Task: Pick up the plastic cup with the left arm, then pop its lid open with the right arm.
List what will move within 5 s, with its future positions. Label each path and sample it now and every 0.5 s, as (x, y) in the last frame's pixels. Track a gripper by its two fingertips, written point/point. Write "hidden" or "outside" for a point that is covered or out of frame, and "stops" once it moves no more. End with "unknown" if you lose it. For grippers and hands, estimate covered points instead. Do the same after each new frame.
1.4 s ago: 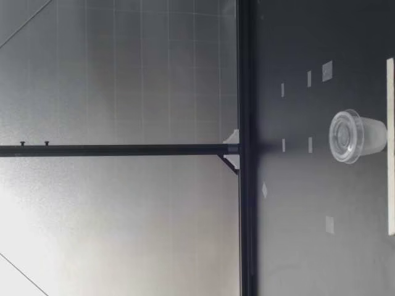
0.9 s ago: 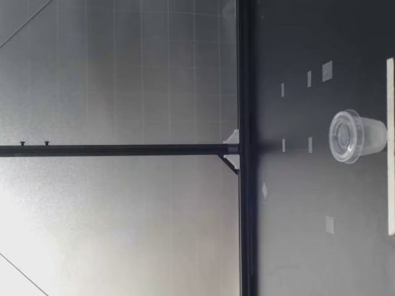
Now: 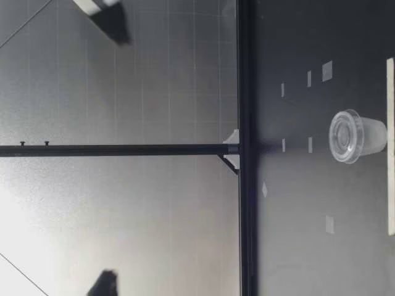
clear plastic cup with lid: (357, 136) (357, 136) (357, 136) (357, 136) (357, 136) (357, 136) (357, 135) (357, 132) (357, 129) (289, 143) (220, 158)
left gripper: (113, 272)/(107, 271) (215, 232)/(202, 231) (317, 192)/(297, 191) (346, 175)/(320, 175) (365, 169)/(338, 171) (376, 156)/(349, 159) (382, 147)/(354, 151) (384, 140)/(355, 146) (386, 133)/(356, 141) (315, 146)/(291, 153) (245, 158)/(225, 165)
right gripper: (126, 43)/(122, 43) (210, 84)/(206, 84) (293, 125)/(289, 124) (320, 131)/(315, 130) (324, 131)/(319, 131) (328, 131)/(323, 131) (334, 127)/(329, 128) (341, 122)/(335, 122) (347, 117)/(342, 117) (293, 120)/(269, 116) (238, 124)/(197, 115)

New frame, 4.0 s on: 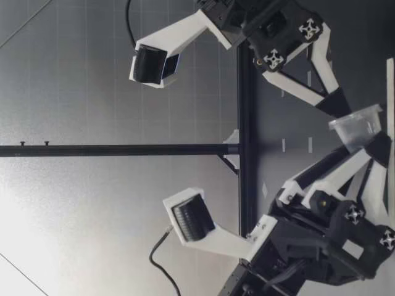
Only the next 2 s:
clear plastic cup with lid: (357, 129) (289, 143) (220, 158) (151, 173) (154, 177)
left gripper: (386, 133)/(356, 141) (315, 146)/(291, 153) (245, 158)/(225, 165) (175, 171)/(160, 178) (178, 169)/(163, 177)
right gripper: (347, 117)/(342, 117) (293, 120)/(269, 116) (238, 124)/(197, 115) (183, 128)/(125, 114) outside

